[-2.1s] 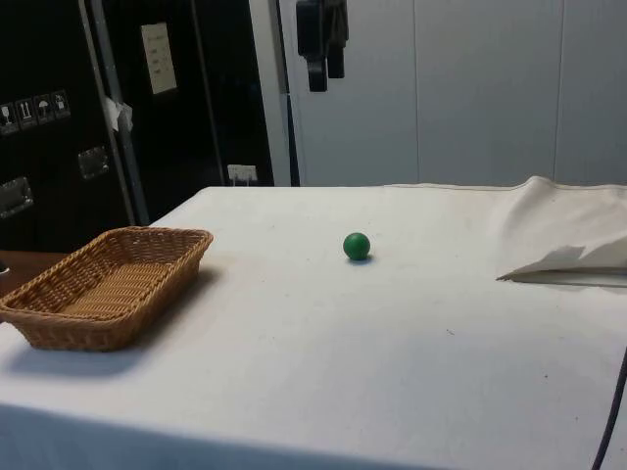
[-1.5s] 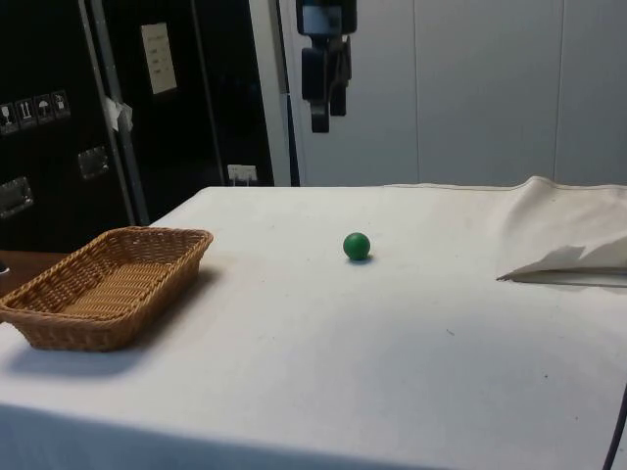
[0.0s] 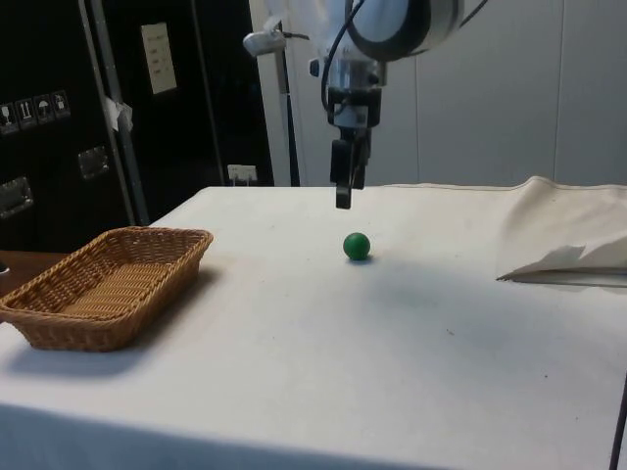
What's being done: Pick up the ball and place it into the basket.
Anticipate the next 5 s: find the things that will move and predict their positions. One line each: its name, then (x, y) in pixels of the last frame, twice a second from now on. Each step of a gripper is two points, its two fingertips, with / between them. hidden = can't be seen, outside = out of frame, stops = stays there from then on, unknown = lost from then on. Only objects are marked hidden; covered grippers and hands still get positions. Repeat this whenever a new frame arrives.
green ball: (357, 247) (357, 247) (357, 247) (357, 247) (357, 247) (357, 242) (349, 227) (332, 207) (308, 184) (288, 160) (270, 135)
black two-finger gripper: (343, 207)/(358, 188) (352, 223)/(365, 203) (353, 234)/(366, 212) (351, 246)/(364, 222) (352, 259)/(364, 235) (354, 260)/(362, 243) (345, 246)/(352, 233) (325, 227)/(334, 213) (301, 204)/(310, 191) (280, 179)/(290, 166) (263, 155)/(273, 142)

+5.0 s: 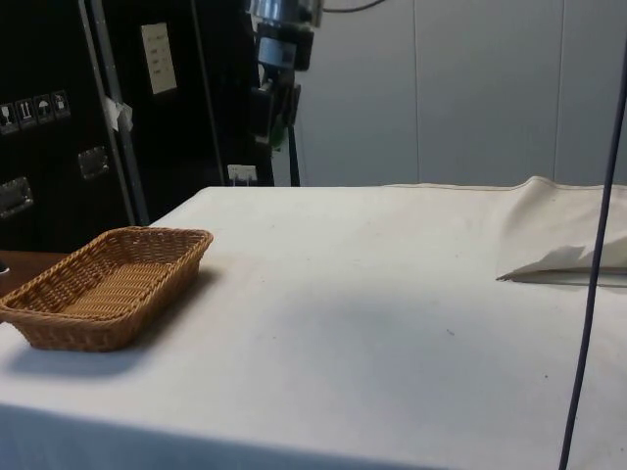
green ball: (270, 135) (243, 130) (216, 125) (187, 132) (154, 160) (149, 200) (145, 240) (143, 274) (146, 281) stops
black two-finger gripper: (263, 155)/(273, 142) (235, 150)/(247, 137) (207, 146)/(220, 133) (177, 154)/(191, 141) (143, 183)/(159, 168) (139, 223)/(154, 208) (135, 264)/(150, 247) (133, 296)/(150, 276) (127, 302)/(158, 271) (117, 286)/(153, 258) (105, 252)/(144, 228)

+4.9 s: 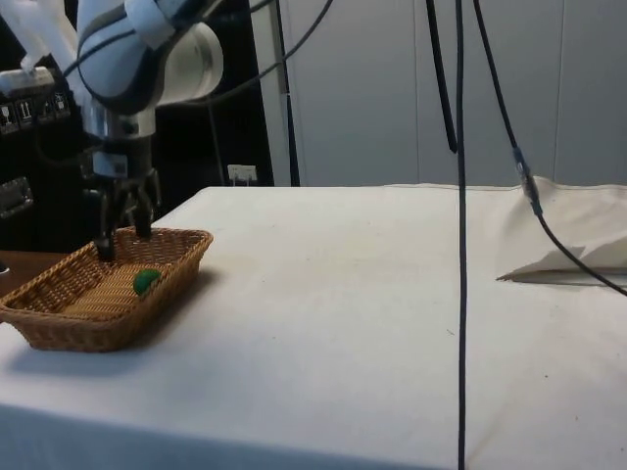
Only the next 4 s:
black two-finger gripper: (106, 259)/(144, 235) (101, 222)/(142, 202) (106, 179)/(146, 167) (120, 139)/(159, 132) (141, 106)/(176, 103) (169, 85)/(201, 84) (196, 79)/(226, 78) (219, 86)/(247, 80) (243, 94)/(267, 82)

